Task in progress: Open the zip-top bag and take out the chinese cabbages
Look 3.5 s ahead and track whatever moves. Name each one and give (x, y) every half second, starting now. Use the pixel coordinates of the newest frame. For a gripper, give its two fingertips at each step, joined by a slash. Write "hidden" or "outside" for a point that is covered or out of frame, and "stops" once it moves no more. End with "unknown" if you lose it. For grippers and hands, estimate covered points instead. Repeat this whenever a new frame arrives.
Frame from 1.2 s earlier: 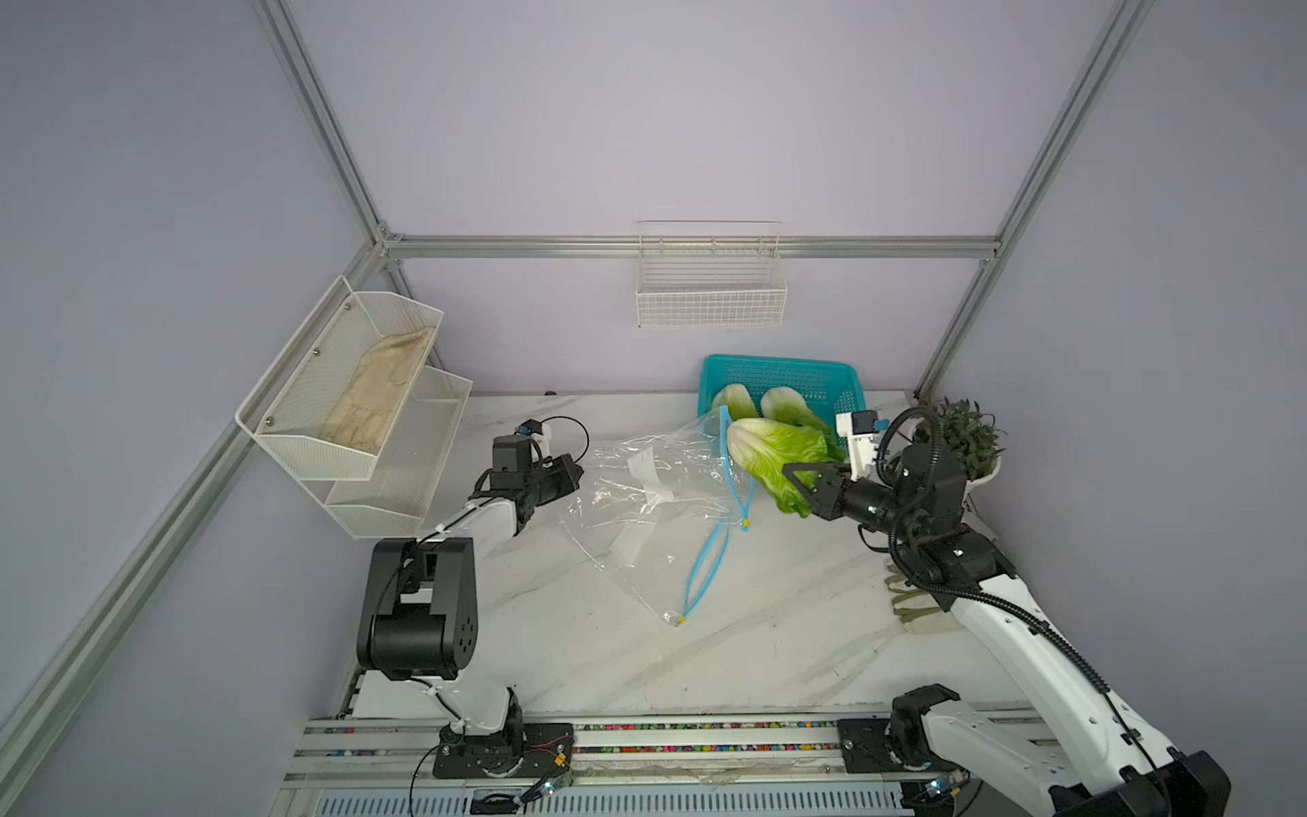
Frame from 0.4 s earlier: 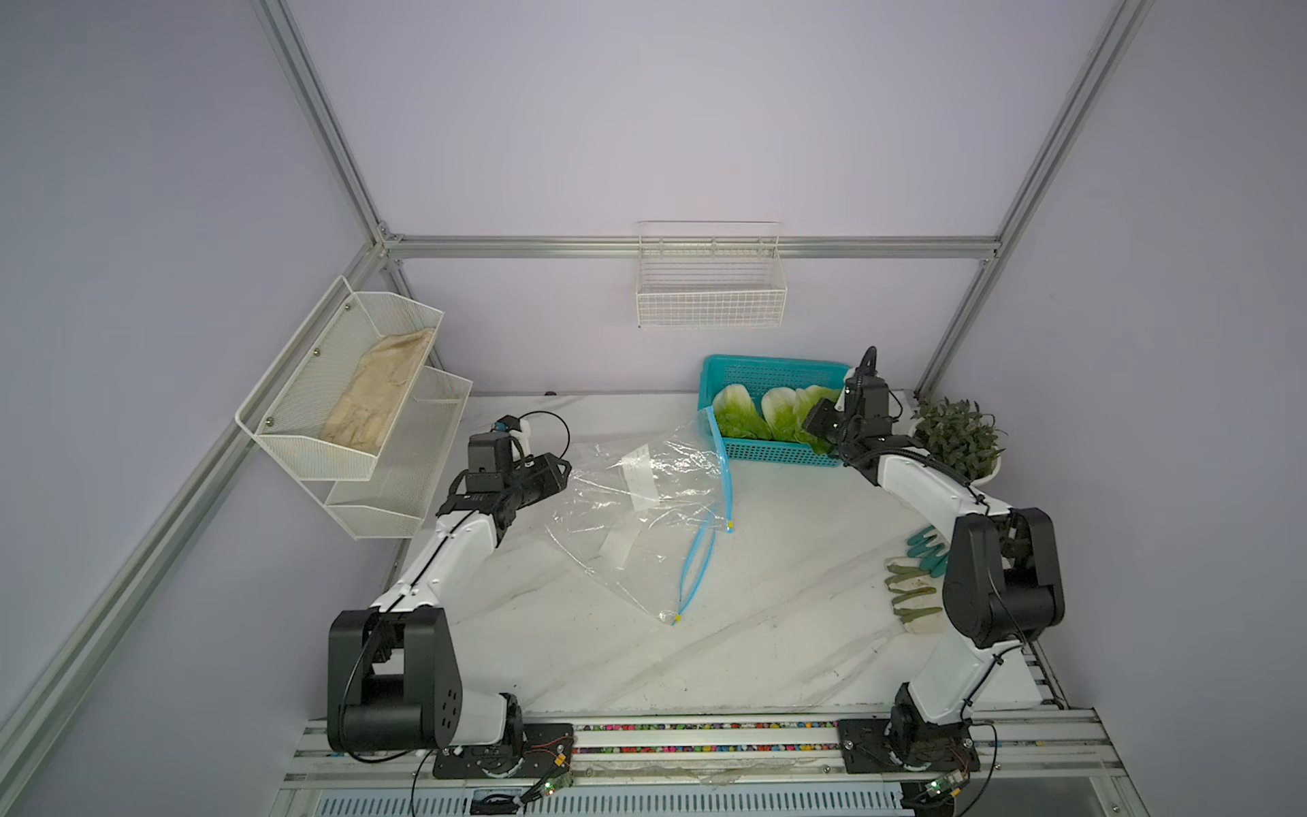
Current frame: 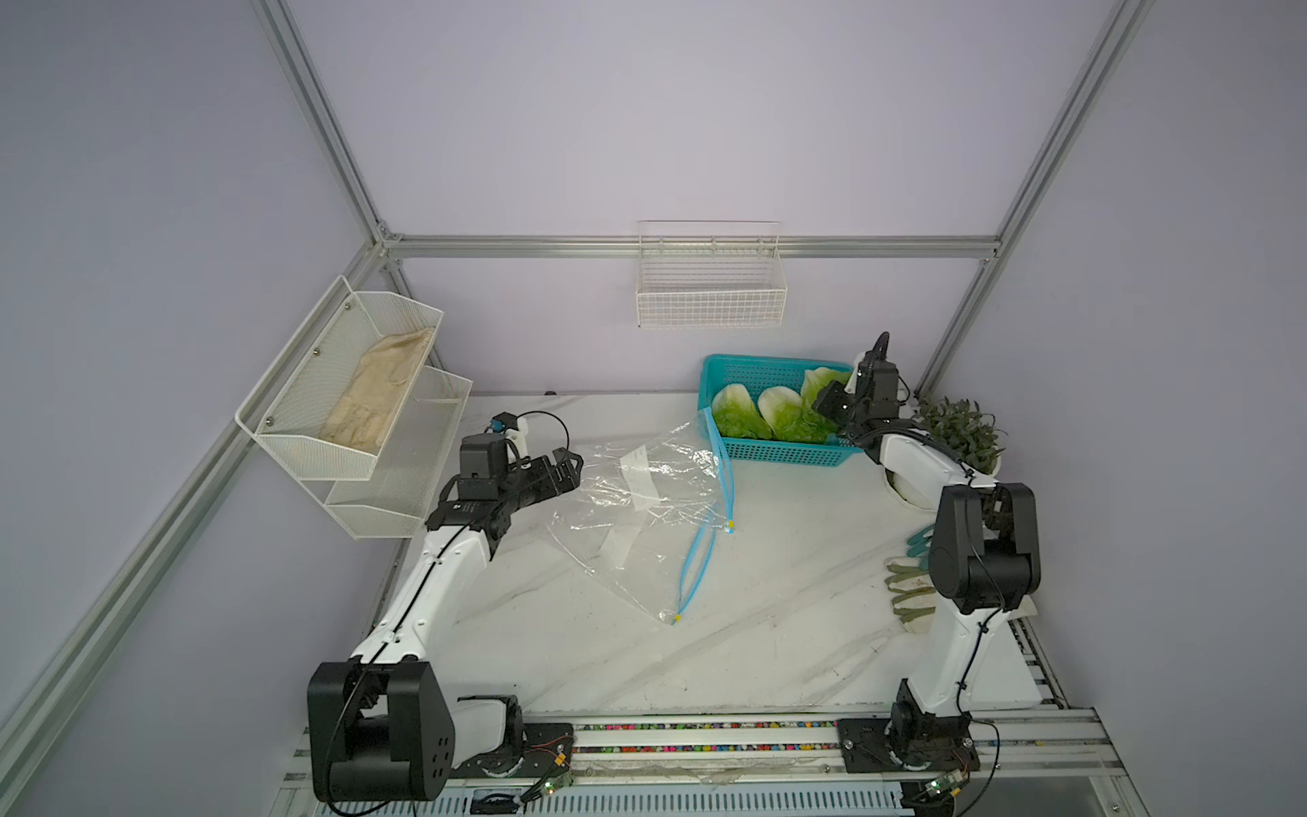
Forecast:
robot's left gripper: (539, 475)/(581, 460) (552, 478)/(595, 466) (553, 477)/(597, 466) (541, 467)/(588, 460) (507, 496)/(559, 490) (503, 511)/(554, 508) stops
robot's right gripper: (822, 392)/(824, 394) (813, 403)/(814, 405) (815, 391)/(833, 403) (809, 413)/(814, 416) (815, 410)/(847, 423) (836, 476)/(882, 488) (823, 489)/(869, 494) (821, 483)/(867, 486)

